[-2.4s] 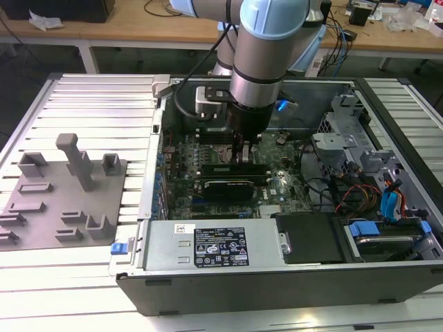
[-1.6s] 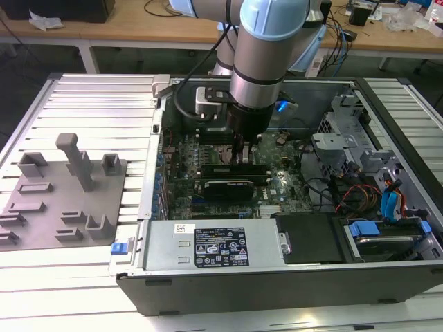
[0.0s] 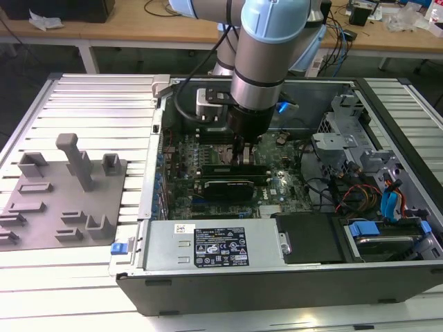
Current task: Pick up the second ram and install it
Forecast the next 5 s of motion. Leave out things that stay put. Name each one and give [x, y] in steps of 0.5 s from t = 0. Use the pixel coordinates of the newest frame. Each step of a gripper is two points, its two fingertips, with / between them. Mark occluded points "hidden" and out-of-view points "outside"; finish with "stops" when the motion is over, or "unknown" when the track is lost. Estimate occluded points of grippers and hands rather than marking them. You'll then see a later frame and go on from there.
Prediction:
black robot gripper: [235, 167]/[235, 165] [236, 167]/[236, 165] [236, 168]/[236, 165] [236, 169]/[236, 166] [236, 169]/[236, 164] [238, 166]/[237, 158] [239, 157]/[239, 149] [240, 148]/[240, 140] stops

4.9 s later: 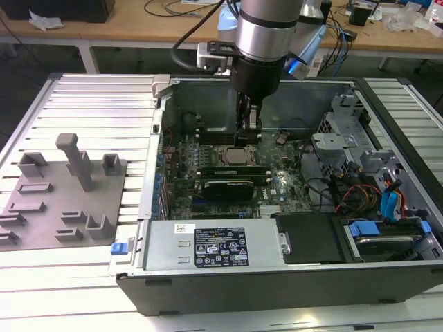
black robot gripper: [241, 146]/[240, 140] [247, 149]/[246, 144] [252, 152]/[252, 149] [255, 154]/[254, 151] [255, 155]/[254, 152] [254, 156]/[254, 153] [254, 157]/[253, 154] [253, 159]/[253, 156] [252, 160]/[252, 158] [252, 162]/[251, 159] [251, 164]/[251, 161]

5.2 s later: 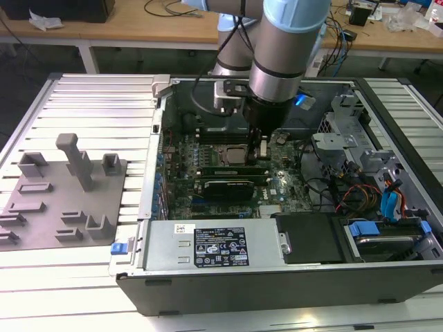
black robot gripper: [251, 165]/[251, 162] [236, 165]/[236, 163] [227, 165]/[227, 163] [221, 166]/[221, 163] [216, 166]/[216, 164] [212, 169]/[212, 166] [212, 169]/[212, 167] [213, 169]/[213, 166] [222, 168]/[222, 165] [230, 166]/[230, 163] [235, 164]/[235, 161]

